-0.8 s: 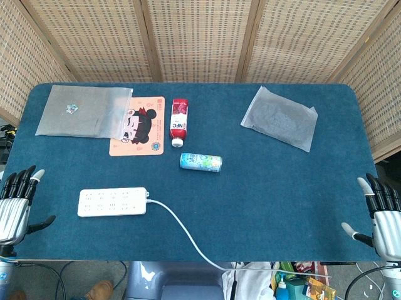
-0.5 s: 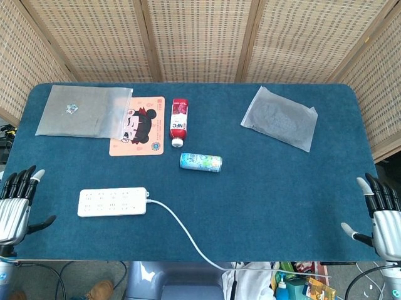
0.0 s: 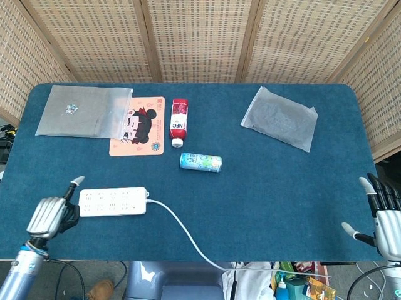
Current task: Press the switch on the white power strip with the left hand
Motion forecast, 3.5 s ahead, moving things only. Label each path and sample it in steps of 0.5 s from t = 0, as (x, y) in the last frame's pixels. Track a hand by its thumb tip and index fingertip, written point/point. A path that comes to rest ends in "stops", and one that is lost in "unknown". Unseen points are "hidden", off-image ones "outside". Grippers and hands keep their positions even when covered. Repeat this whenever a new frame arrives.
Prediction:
left robot hand: (76, 208)/(83, 178) (108, 211)/(123, 201) (118, 207)/(131, 198) (119, 207)/(131, 199) (120, 207)/(132, 201) (117, 204)/(129, 196) (78, 189)/(89, 163) (60, 212)/(46, 165)

